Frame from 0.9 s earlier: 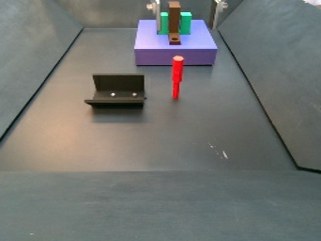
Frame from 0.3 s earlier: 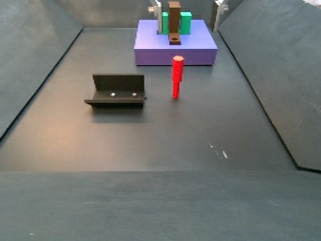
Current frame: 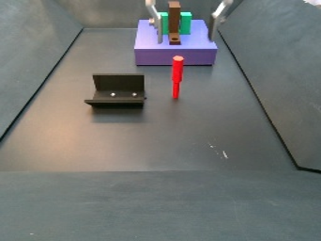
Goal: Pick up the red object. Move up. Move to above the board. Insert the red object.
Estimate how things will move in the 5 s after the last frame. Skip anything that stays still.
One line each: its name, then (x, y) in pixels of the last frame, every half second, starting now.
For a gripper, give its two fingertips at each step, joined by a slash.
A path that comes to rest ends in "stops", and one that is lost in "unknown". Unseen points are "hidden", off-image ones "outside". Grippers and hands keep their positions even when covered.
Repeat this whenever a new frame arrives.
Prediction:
red hexagonal peg: (177, 76) (177, 76) (177, 76) (177, 76) (178, 77) (178, 77) (178, 77) (177, 72) (180, 33) (186, 3) hidden
gripper: (159, 39)/(207, 39) (147, 56)/(187, 56) (155, 63)/(193, 62) (156, 70)/(193, 69) (167, 71)/(183, 70) (168, 69)/(184, 69) (166, 72)/(183, 71) (167, 67)/(183, 67) (169, 20)/(189, 20) outside outside

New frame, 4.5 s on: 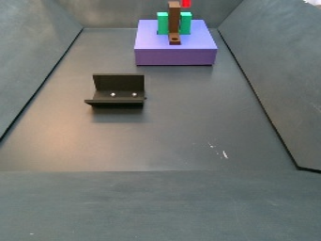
red hexagonal peg: (186, 3) hidden hidden hidden (177, 2) (178, 10) (176, 15) (174, 17) (175, 18) stops
gripper: outside outside outside outside outside outside (170, 8)/(184, 7) (168, 8)/(182, 8) (165, 12)/(179, 12) (168, 11)/(182, 11) (168, 12)/(182, 11)

